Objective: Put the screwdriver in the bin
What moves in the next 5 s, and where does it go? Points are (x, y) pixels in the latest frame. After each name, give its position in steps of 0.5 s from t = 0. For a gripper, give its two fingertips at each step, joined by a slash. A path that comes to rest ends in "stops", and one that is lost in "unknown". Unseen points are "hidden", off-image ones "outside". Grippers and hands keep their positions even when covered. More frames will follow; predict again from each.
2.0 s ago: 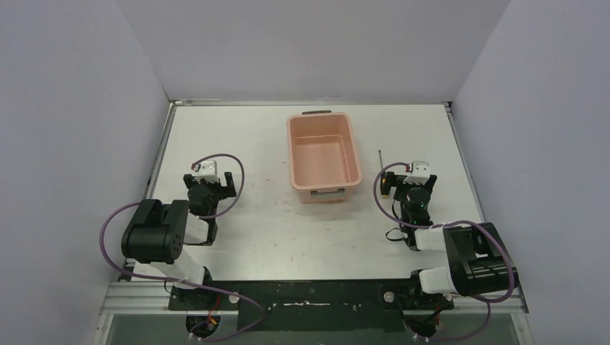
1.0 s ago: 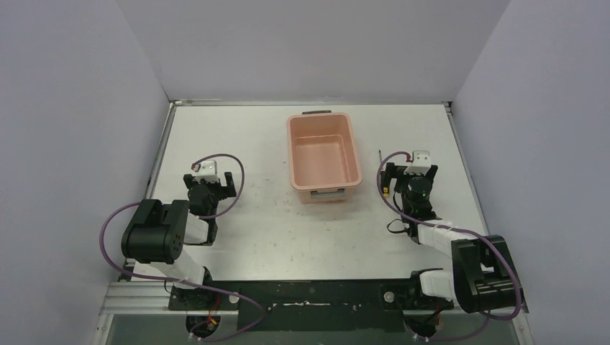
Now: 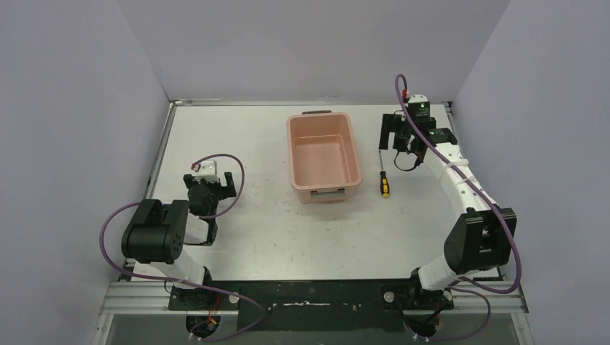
screwdriver with black and yellow handle: (383, 175) (383, 175) (383, 175) (383, 175) (387, 174) (391, 165) (397, 147) (372, 147) (339, 152) (327, 156) (322, 163)
right gripper: (383, 149)/(426, 151) (382, 150)/(426, 152) (378, 166)/(418, 167) (375, 179)/(409, 181) (385, 181)/(391, 181) (388, 172)/(395, 172) (394, 157)/(402, 157) (370, 158)/(378, 158) (338, 164)/(347, 162) (326, 168)/(334, 166) (322, 175)/(331, 173)

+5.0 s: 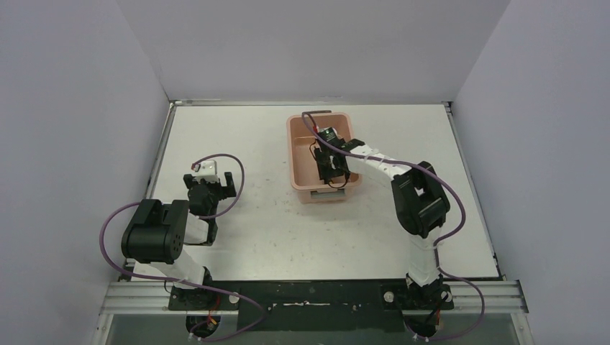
right gripper: (322, 175)/(331, 173) (319, 178)/(336, 175) (313, 178)/(346, 173) (317, 162)/(356, 158) (329, 151)/(371, 149) (361, 147)/(405, 145) (400, 140)/(448, 141) stops

